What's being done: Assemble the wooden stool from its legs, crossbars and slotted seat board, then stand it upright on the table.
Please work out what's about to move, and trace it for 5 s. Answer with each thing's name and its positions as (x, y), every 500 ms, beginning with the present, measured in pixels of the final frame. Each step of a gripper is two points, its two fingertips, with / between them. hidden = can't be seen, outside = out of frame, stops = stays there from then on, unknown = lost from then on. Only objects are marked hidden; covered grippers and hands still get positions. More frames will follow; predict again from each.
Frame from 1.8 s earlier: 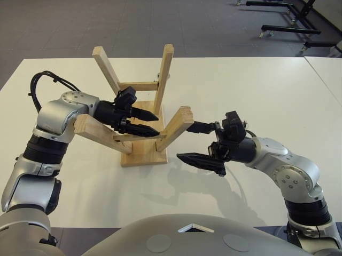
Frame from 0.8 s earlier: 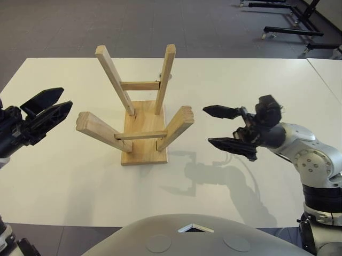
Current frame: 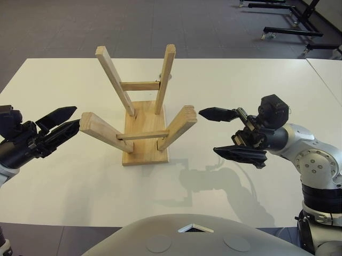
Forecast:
wooden stool: (143, 113) (145, 110) (149, 108) (157, 108) (163, 114) (163, 114) (163, 114) (172, 110) (180, 106) (187, 103) (185, 104)
left gripper: (77, 108)/(83, 120) (88, 107)/(93, 120) (99, 105)/(104, 119) (109, 105)/(116, 118) (115, 112)/(122, 127) (49, 55)/(61, 67) (61, 0)/(83, 0) (85, 34)/(101, 35) (108, 68)/(120, 70) (128, 97)/(135, 100) (129, 105)/(138, 108)
right gripper: (198, 113)/(213, 149) (195, 112)/(207, 147) (193, 113)/(203, 146) (198, 118)/(212, 151) (204, 132)/(226, 167) (240, 72)/(263, 106) (239, 0)/(286, 88) (252, 0)/(299, 59) (265, 0)/(313, 31) (271, 4)/(315, 14) (247, 25)/(274, 46)

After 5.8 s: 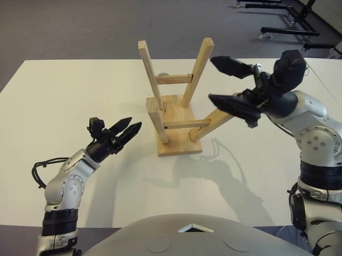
wooden stool: (183, 105) (179, 103) (173, 106) (165, 113) (162, 115) (156, 119) (149, 123) stops
left gripper: (132, 117)/(142, 122) (131, 117)/(140, 121) (108, 121)/(118, 123) (85, 128)/(96, 129) (99, 127)/(110, 129) (93, 124)/(105, 126) (83, 122)/(95, 124) (95, 142)/(106, 153) (93, 141)/(103, 151) (114, 146)/(126, 160) (118, 148)/(128, 161)
right gripper: (210, 59)/(208, 96) (221, 41)/(221, 71) (222, 77)/(211, 103) (230, 87)/(227, 114) (232, 84)/(231, 105) (221, 99)/(221, 121) (208, 117)/(207, 142) (210, 117)/(206, 140) (205, 130)/(199, 155) (194, 135)/(190, 158) (187, 139)/(180, 159)

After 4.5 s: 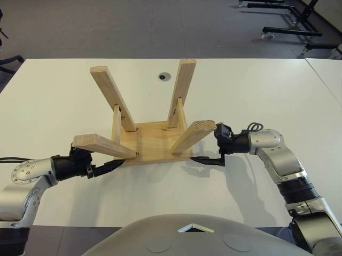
wooden stool: (148, 124) (149, 124) (150, 125) (156, 134) (163, 153) (161, 144) (159, 138) stops
left gripper: (114, 146)/(126, 160) (118, 148)/(128, 161) (124, 152)/(131, 160) (126, 163)/(133, 171) (122, 173)/(125, 181) (108, 152)/(111, 160) (93, 132)/(99, 140) (82, 118)/(90, 127) (112, 104)/(118, 125) (140, 130)/(139, 158) (147, 147)/(149, 174)
right gripper: (194, 135)/(190, 158) (187, 139)/(180, 159) (187, 145)/(180, 158) (194, 151)/(187, 162) (201, 170)/(194, 180) (200, 139)/(194, 145) (207, 113)/(202, 118) (220, 108)/(217, 116) (216, 69)/(203, 74) (208, 74)/(194, 80) (196, 79)/(186, 88)

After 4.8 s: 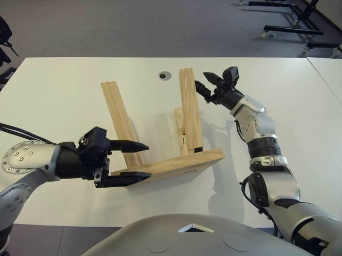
wooden stool: (159, 138) (161, 141) (162, 147) (157, 155) (153, 163) (131, 170) (81, 174) (81, 174) (82, 173) (95, 166) (136, 151)
left gripper: (149, 148)/(152, 174) (145, 147)/(146, 172) (140, 150)/(139, 176) (137, 162)/(133, 191) (133, 175)/(127, 206) (128, 184)/(119, 217) (118, 179)/(111, 213) (85, 131)/(102, 154) (11, 101)/(36, 111) (53, 134)/(70, 137) (95, 109)/(116, 112)
right gripper: (203, 73)/(192, 79) (187, 87)/(180, 97) (177, 99)/(172, 112) (180, 107)/(174, 121) (183, 116)/(176, 130) (180, 134)/(173, 153) (173, 162)/(168, 189) (201, 130)/(202, 145) (198, 109)/(188, 122) (199, 98)/(189, 111) (212, 84)/(201, 96)

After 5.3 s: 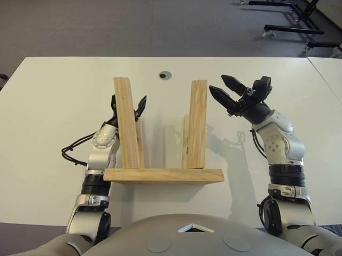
wooden stool: (162, 141) (155, 155) (155, 155) (153, 159) (153, 160) (153, 161) (154, 155) (152, 151) (153, 143) (152, 142) (167, 148)
left gripper: (123, 93)/(146, 95) (60, 74)/(84, 80) (87, 149)/(99, 164) (116, 189)/(123, 210) (110, 198)/(115, 221) (103, 196)/(109, 216) (102, 198)/(109, 219) (113, 181)/(121, 204) (110, 181)/(124, 202) (114, 178)/(127, 191) (106, 164)/(115, 173)
right gripper: (221, 75)/(209, 86) (252, 75)/(242, 88) (238, 124)/(237, 143) (218, 154)/(225, 178) (204, 163)/(208, 186) (203, 171)/(206, 188) (206, 166)/(206, 183) (204, 161)/(204, 177) (203, 157)/(201, 171) (205, 155)/(203, 167) (232, 156)/(230, 163)

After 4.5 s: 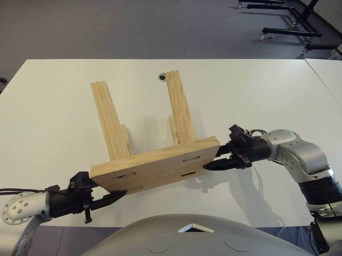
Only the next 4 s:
wooden stool: (152, 142) (167, 148) (181, 155) (165, 143) (151, 134) (152, 116) (150, 83) (150, 77) (151, 76)
left gripper: (114, 178)/(127, 191) (106, 164)/(115, 173) (98, 151)/(102, 154) (80, 144)/(83, 144) (79, 148)/(74, 160) (105, 139)/(98, 163) (117, 95)/(130, 107) (102, 90)/(121, 102) (79, 63)/(115, 71)
right gripper: (205, 155)/(203, 167) (232, 156)/(230, 163) (260, 156)/(257, 160) (246, 140)/(242, 142) (214, 151)/(215, 155) (178, 164)/(182, 170) (158, 120)/(156, 122) (173, 101)/(170, 102) (219, 53)/(209, 54)

